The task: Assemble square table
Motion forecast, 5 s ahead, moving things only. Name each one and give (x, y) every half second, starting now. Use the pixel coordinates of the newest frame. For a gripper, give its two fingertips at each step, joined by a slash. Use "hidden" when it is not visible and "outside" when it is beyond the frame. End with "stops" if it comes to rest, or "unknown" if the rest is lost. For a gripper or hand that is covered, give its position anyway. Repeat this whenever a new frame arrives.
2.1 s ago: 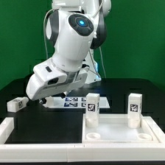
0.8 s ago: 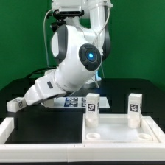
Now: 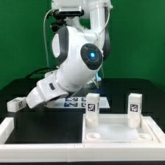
white table leg with markers: (47, 101) (47, 101) (50, 91) (51, 79) (68, 62) (70, 58) (100, 62) (118, 68) (122, 73) (156, 97) (146, 103)
gripper: (43, 104)/(52, 100) (44, 103)/(51, 101) (47, 94)/(54, 91) (49, 78)/(57, 76) (65, 67)/(73, 66) (66, 53)/(76, 52) (93, 54)/(103, 53) (113, 61)/(125, 61) (119, 65)/(130, 65) (149, 88)/(162, 87) (146, 90)/(159, 88)

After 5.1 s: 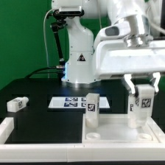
white table leg with markers: (144, 104) (141, 117) (151, 115) (147, 118) (146, 122) (144, 122) (144, 122) (144, 122) (144, 122) (144, 122) (146, 122)
gripper: (141, 93)/(153, 92) (135, 108)/(148, 108) (146, 106)/(158, 105) (141, 109)/(154, 108) (140, 115)/(153, 114) (136, 117)/(157, 115) (133, 117)/(160, 115) (128, 113)/(156, 108) (134, 115)/(162, 108) (132, 115)/(161, 109) (139, 118)/(163, 115)

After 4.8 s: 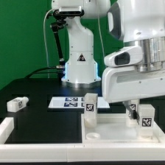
gripper: (138, 117)/outside (141, 118)/(156, 116) (140, 117)/(154, 117) (143, 116)/(151, 118) (133, 117)/(159, 117) (131, 119)/(160, 114) (133, 121)/(153, 117) (138, 119)/(151, 118) (143, 117)/(153, 119) (145, 118)/(154, 122) (136, 119)/outside

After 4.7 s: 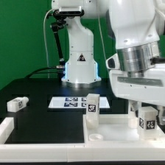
gripper: (143, 118)/(159, 122) (135, 120)/outside (136, 122)/(160, 118) (141, 121)/(155, 120) (144, 119)/(154, 122) (146, 119)/(153, 123) (144, 118)/(164, 122) (139, 119)/outside (140, 122)/outside (143, 121)/(157, 121) (146, 117)/(155, 121)

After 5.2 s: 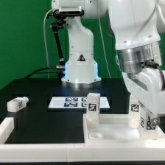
white table leg with markers: (149, 124) (148, 125) (147, 125) stops
gripper: (148, 118)/(154, 123) (150, 118)/(151, 124) (150, 118)/(149, 124) (141, 109)/(143, 120) (130, 100)/(132, 109) (127, 100)/(131, 109) (82, 89)/(93, 92) (77, 92)/(97, 92) (28, 99)/(51, 97) (24, 102)/(46, 100) outside/(20, 103)

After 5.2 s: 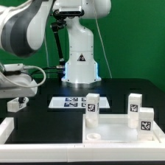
white table leg with markers: (18, 104) (18, 104) (18, 104) (18, 104) (17, 99) (17, 93) (17, 88) (17, 76) (15, 72) (43, 74) (61, 79)
gripper: outside/(20, 102) outside/(14, 105) outside/(17, 104) (7, 103)/(22, 104) (10, 103)/(18, 104) (11, 103)/(19, 103) (12, 84)/(22, 84) (13, 79)/(24, 79) (8, 68)/(20, 68) (35, 65)/(47, 66) (57, 72)/(71, 73)

